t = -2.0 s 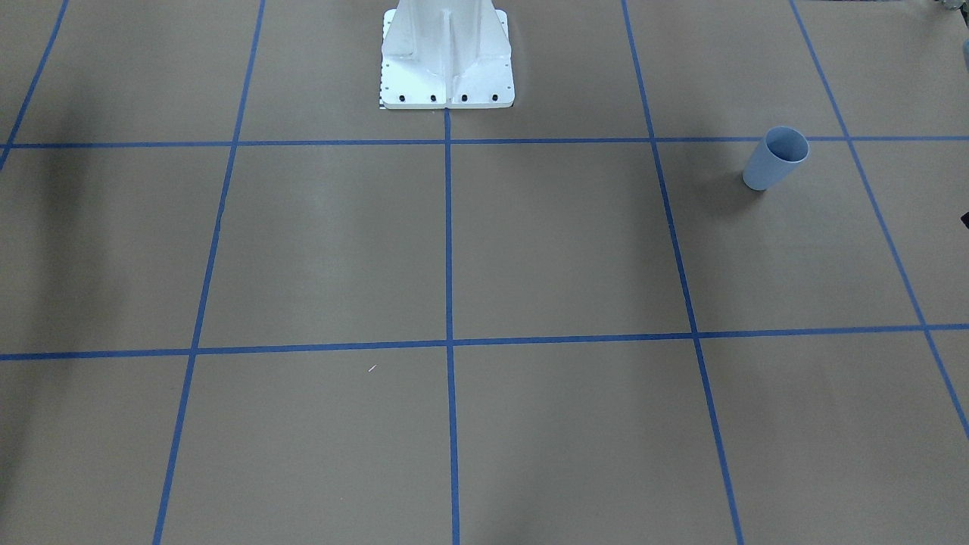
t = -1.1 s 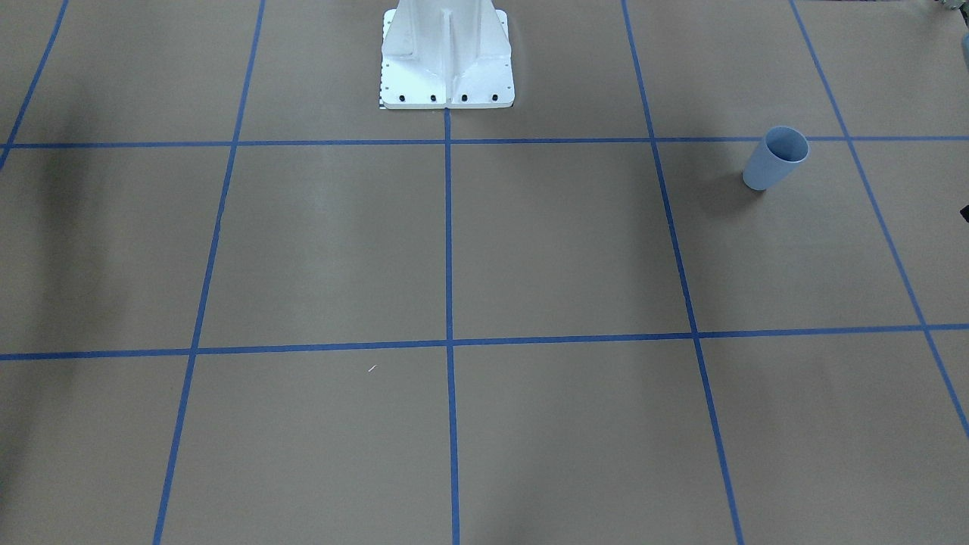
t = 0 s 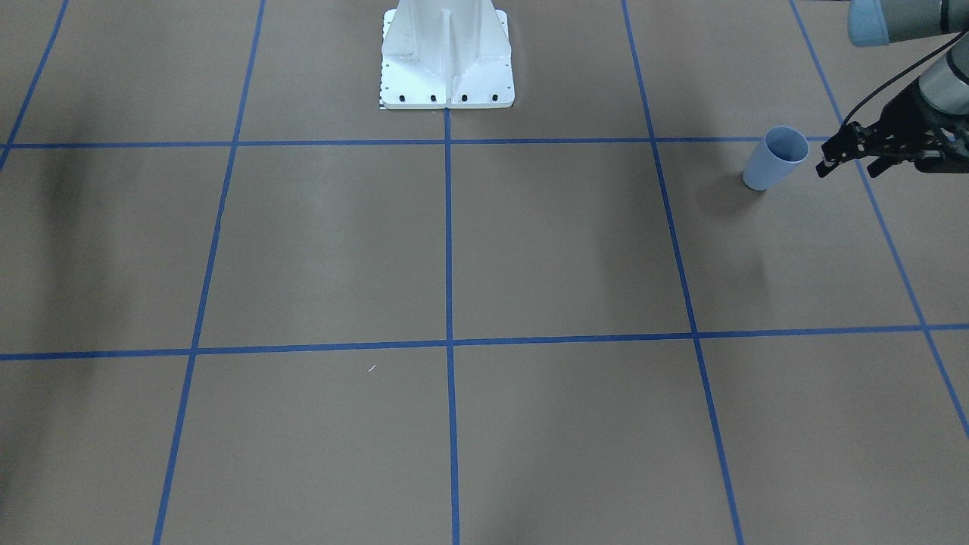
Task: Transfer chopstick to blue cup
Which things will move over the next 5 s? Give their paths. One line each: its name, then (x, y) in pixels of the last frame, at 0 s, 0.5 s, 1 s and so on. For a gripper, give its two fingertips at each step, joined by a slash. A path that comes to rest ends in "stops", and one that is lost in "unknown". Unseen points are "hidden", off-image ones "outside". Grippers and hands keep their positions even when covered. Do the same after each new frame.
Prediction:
blue cup: (775, 159) (775, 159) (775, 159) (775, 159) (688, 174) (595, 190) (501, 209) (441, 264) (436, 289) (444, 298) (445, 298)
robot's left gripper: (870, 173)/(822, 173) (850, 153)/(805, 150) (839, 148)/(794, 144) (830, 151)/(788, 147) (791, 157)/(788, 156) (690, 191)/(688, 190) (528, 200)/(525, 201) (456, 258)/(453, 259) (464, 278)/(461, 279) (472, 281)/(461, 282) (539, 250)/(491, 253)

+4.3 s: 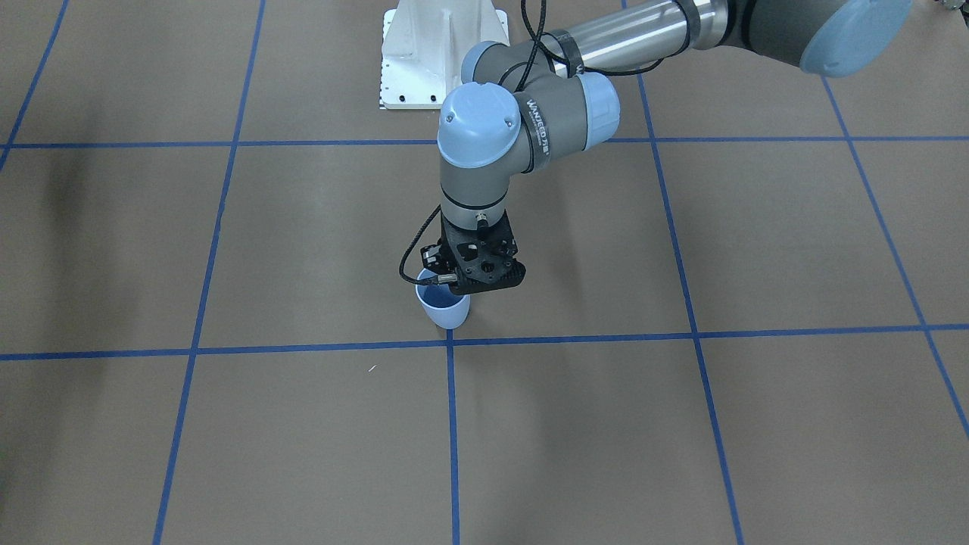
robot's left gripper: (470, 282)/(465, 283) (498, 262)/(458, 266) (601, 245)/(545, 249) (619, 250)/(561, 254) stops

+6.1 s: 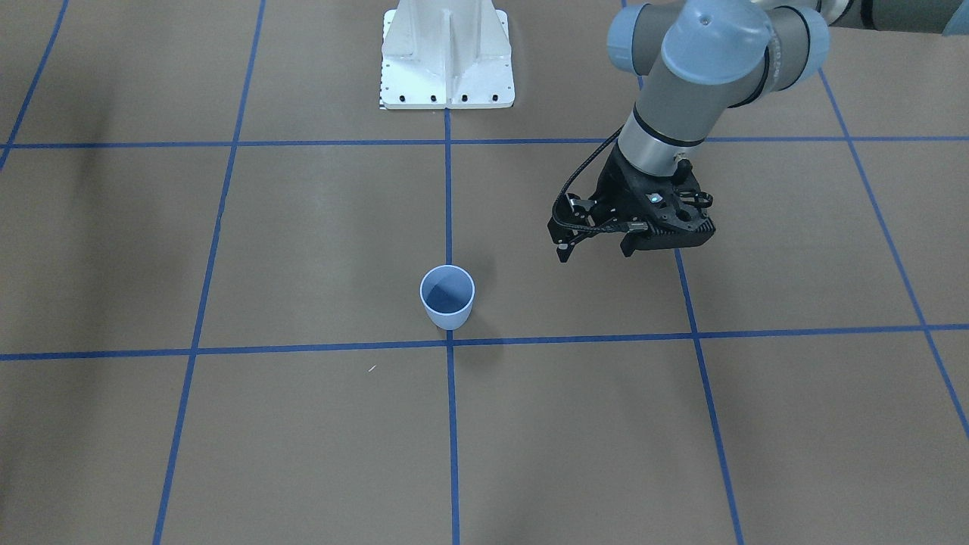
pink chopstick: hidden hidden (315, 191) (375, 221) (429, 250) (422, 270) stops
robot's left gripper: (622, 253)/(563, 257) (657, 264)/(597, 265) (721, 281)/(660, 280) (766, 280)/(704, 276) (769, 283)/(709, 280) (770, 290)/(711, 289) (803, 289)/(742, 288) (884, 260)/(825, 257) (881, 238)/(824, 239) (867, 220)/(808, 222) (872, 214)/(806, 206)
robot's right gripper: outside (78, 132)/(70, 132) (339, 128)/(332, 127) (410, 165)/(402, 164) (417, 214)/(410, 213) (438, 236)/(402, 231) (320, 251)/(256, 242) (80, 291)/(8, 292) (26, 292)/outside outside outside

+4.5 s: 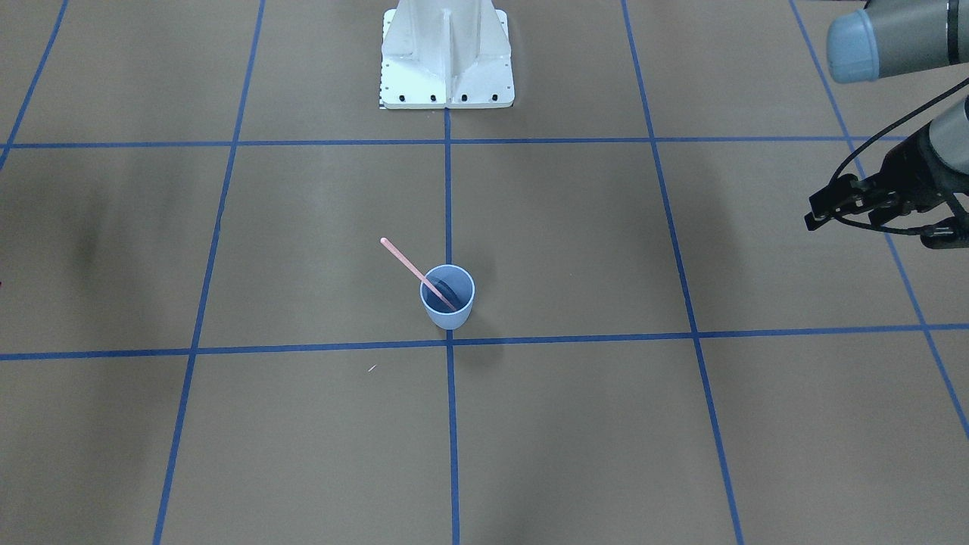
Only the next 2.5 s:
robot's left gripper: (868, 222)/(809, 224) (870, 214)/(805, 206) (911, 215)/(841, 203) outside/(900, 197) outside/(911, 208) outside/(921, 209)
robot's right gripper: (1, 287)/outside outside outside outside outside outside

